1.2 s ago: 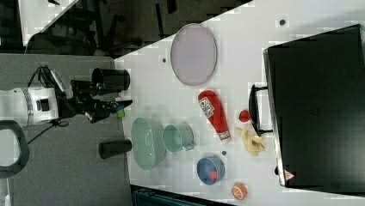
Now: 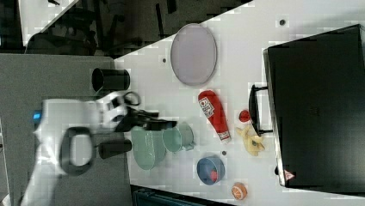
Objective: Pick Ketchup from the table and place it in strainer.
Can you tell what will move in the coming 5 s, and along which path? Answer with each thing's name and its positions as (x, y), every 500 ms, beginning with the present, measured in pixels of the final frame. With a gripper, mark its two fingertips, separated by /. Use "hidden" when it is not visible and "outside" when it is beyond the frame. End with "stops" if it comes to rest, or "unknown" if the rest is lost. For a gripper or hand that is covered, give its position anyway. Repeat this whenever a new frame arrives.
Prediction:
red ketchup bottle: (214, 114) (214, 114) (214, 115) (213, 115) (197, 116) (165, 119) (133, 122) (124, 128) (130, 136) (138, 142) (148, 143)
black robot gripper: (176, 123)/(159, 114) (196, 110)/(185, 107) (208, 109)/(198, 108) (216, 112)/(206, 111) (205, 115)/(195, 115) (174, 118)/(164, 118) (144, 122)/(132, 122) (134, 128)/(124, 129) (139, 137)/(130, 138) (143, 143)/(135, 145) (137, 138)/(126, 143)

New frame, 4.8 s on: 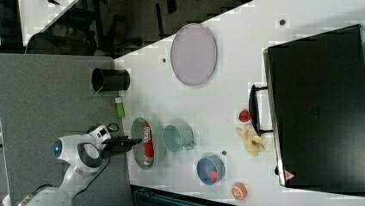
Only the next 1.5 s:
black robot gripper: (141, 140)/(131, 148) (128, 133)/(116, 131) (112, 125)/(99, 111) (121, 123)/(107, 101)

